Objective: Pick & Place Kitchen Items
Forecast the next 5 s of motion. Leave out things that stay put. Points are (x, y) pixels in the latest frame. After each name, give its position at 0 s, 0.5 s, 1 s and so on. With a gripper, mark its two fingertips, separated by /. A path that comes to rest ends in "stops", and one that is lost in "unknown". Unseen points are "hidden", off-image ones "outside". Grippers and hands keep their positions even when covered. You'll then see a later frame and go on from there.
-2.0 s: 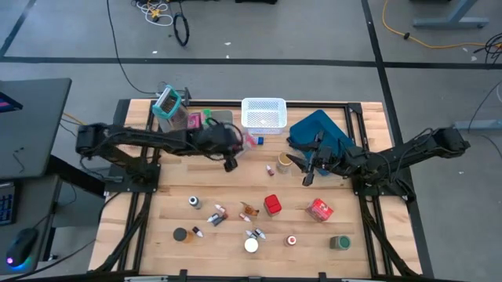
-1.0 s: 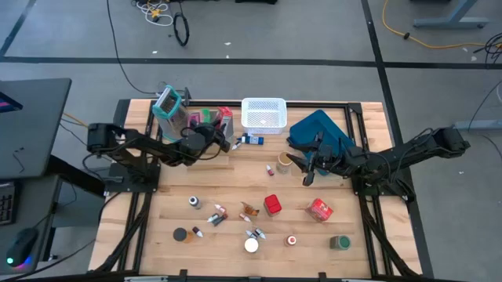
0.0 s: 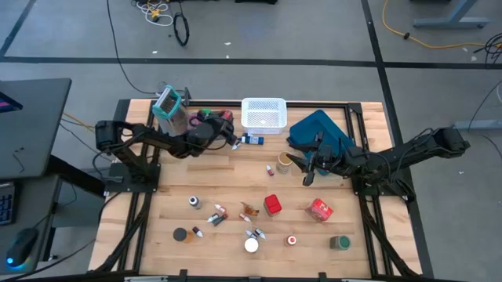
robot's left gripper: (225, 112)/(233, 118) (226, 110)/(233, 115) (231, 116)/(236, 120) (227, 117)/(234, 125) (221, 117)/(229, 125) (217, 115)/(225, 122) (218, 116)/(226, 122) (215, 112)/(224, 118) (216, 116)/(225, 121) stops

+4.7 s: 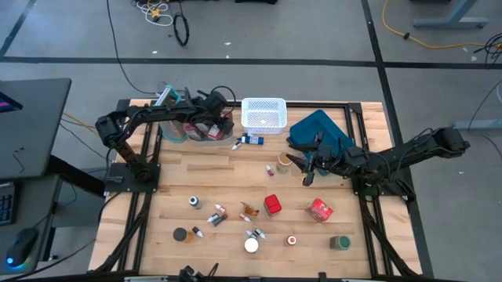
robot's left gripper: (218, 117)/(226, 122) (219, 118)/(227, 124) (221, 117)/(227, 121) (223, 115)/(227, 118) (220, 106)/(225, 110) (215, 111)/(220, 113) (212, 116)/(217, 118) (214, 116)/(219, 118) stops

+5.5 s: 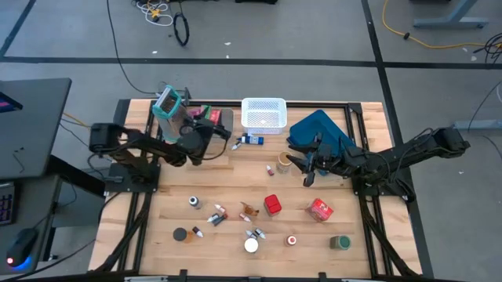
red tea box: (319, 210) (319, 210) (319, 210) (319, 210) (319, 210) (319, 210) (319, 211) (317, 210) (298, 200) (274, 172) (250, 140)
robot's left gripper: (210, 107)/(222, 111) (223, 113)/(233, 121) (236, 131)/(241, 143) (220, 147)/(220, 161) (218, 150)/(217, 165) (218, 148)/(217, 163) stops
robot's right gripper: (286, 156)/(289, 146) (286, 156)/(288, 147) (286, 167)/(287, 156) (286, 183)/(286, 174) (304, 205)/(302, 198) (316, 198)/(318, 192) (320, 204)/(321, 198) (313, 206)/(313, 206) (300, 201)/(300, 201) (290, 143)/(290, 142) (256, 131)/(256, 131)

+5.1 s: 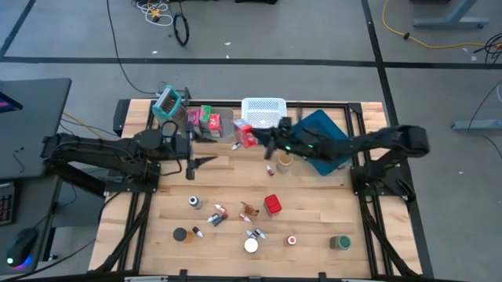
red tea box: (245, 133) (229, 127) (227, 125) stops
robot's left gripper: (217, 140)/(217, 155) (208, 130)/(211, 146) stops
robot's right gripper: (249, 129)/(249, 129) (232, 120)/(232, 119) (229, 116)/(229, 116) (229, 114)/(233, 113) (223, 119)/(226, 114) (240, 145)/(241, 136) (267, 166)/(269, 157) (285, 167)/(288, 159) (282, 159)/(286, 151) (277, 160)/(284, 147) (275, 161)/(285, 147)

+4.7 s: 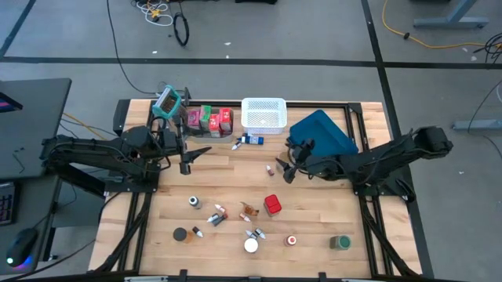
spice jar with tan lid: (285, 162) (285, 162) (285, 162) (300, 145) (315, 128) (320, 135) (323, 137) stops
robot's right gripper: (275, 159)/(284, 145) (274, 162)/(285, 149) (275, 163)/(282, 153) (276, 146)/(285, 136) (309, 127)/(321, 119) (318, 131)/(331, 126) (316, 135)/(328, 132) (317, 133)/(329, 130) (312, 135)/(325, 132) (309, 123)/(324, 119) (308, 112)/(320, 104)

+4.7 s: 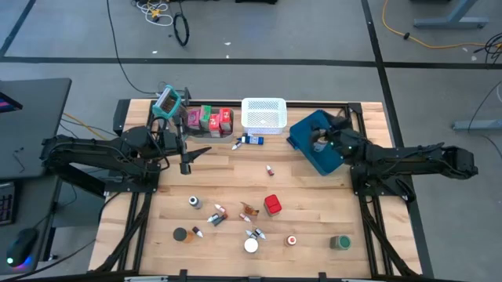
robot's left gripper: (209, 132)/(211, 147) (209, 132)/(211, 147) (209, 132)/(211, 147) (209, 132)/(212, 147) (209, 132)/(212, 147) (209, 132)/(212, 147) (209, 132)/(211, 147) (209, 132)/(212, 147) (208, 127)/(212, 140) (208, 126)/(212, 140) (211, 157)/(209, 170)
robot's right gripper: (309, 116)/(323, 111) (306, 116)/(315, 104) (298, 137)/(301, 121) (303, 150)/(302, 132) (297, 157)/(297, 138) (272, 187)/(268, 168) (262, 189)/(258, 169) (256, 191)/(253, 171) (249, 208)/(247, 192) (251, 214)/(251, 201) (250, 204)/(250, 201)

